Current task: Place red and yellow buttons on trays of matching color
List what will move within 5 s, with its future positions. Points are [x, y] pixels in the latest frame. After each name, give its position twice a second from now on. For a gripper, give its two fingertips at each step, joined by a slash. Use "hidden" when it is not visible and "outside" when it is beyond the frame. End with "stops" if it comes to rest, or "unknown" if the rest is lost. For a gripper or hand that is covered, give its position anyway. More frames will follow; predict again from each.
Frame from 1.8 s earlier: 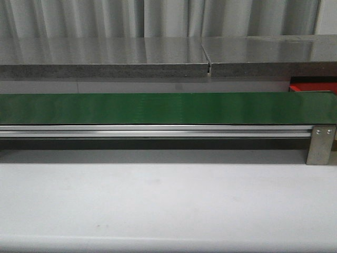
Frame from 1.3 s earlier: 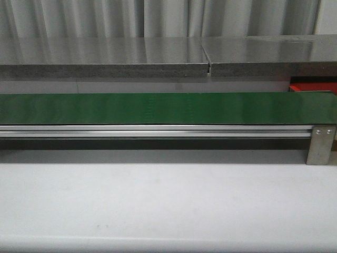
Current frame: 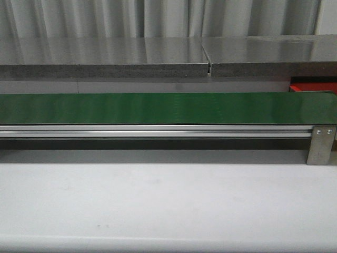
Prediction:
red mushroom push button: hidden hidden hidden hidden hidden hidden hidden hidden [2, 102] [6, 94] [12, 92]

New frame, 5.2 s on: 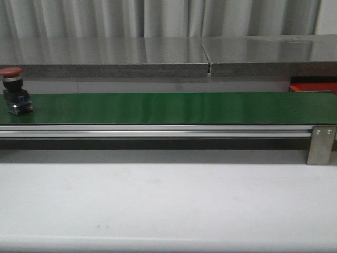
red mushroom push button: [16, 92] [27, 92] [38, 92] [47, 92] [57, 92] [67, 92] [77, 92] [88, 92] [99, 92] [110, 92] [121, 91]

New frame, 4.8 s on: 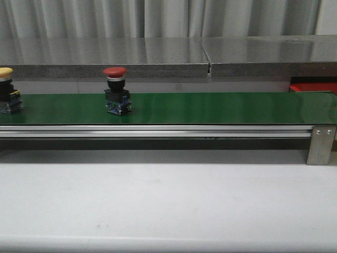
red mushroom push button: [117, 92] [127, 91] [139, 91] [150, 91] [160, 91] [171, 91] [189, 82] [212, 63] hidden hidden hidden
yellow mushroom push button: [8, 91] [16, 91] [26, 91] [37, 91] [47, 91] [57, 91] [68, 90] [79, 90] [89, 90] [100, 90] [111, 90]
robot's right gripper: outside outside [224, 47]/[249, 47] [177, 76]/[200, 73] [166, 72]/[190, 68] [165, 81]/[189, 76] [170, 82]/[184, 79] [233, 21]/[248, 21] outside outside outside

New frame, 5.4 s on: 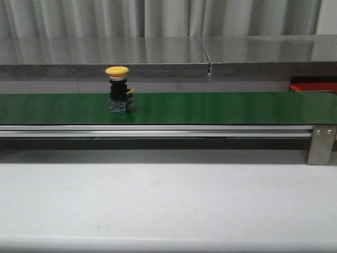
yellow mushroom push button: [120, 90] [130, 90] [141, 90] [152, 90] [163, 90] [174, 90] [185, 90] [196, 90] [207, 90] [277, 53] [329, 26]
robot's right gripper: outside outside outside outside [258, 41]/[279, 36] [218, 86]/[234, 77] [198, 74]/[213, 66] [198, 77]/[213, 68] [195, 79]/[208, 72] [232, 44]/[243, 41] outside

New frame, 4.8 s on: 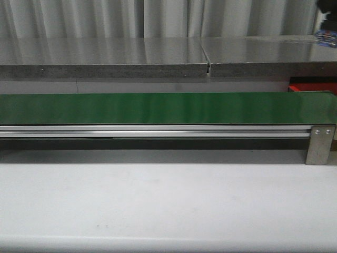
robot's right gripper: [321, 2]/[336, 4] outside outside outside outside outside outside outside stops

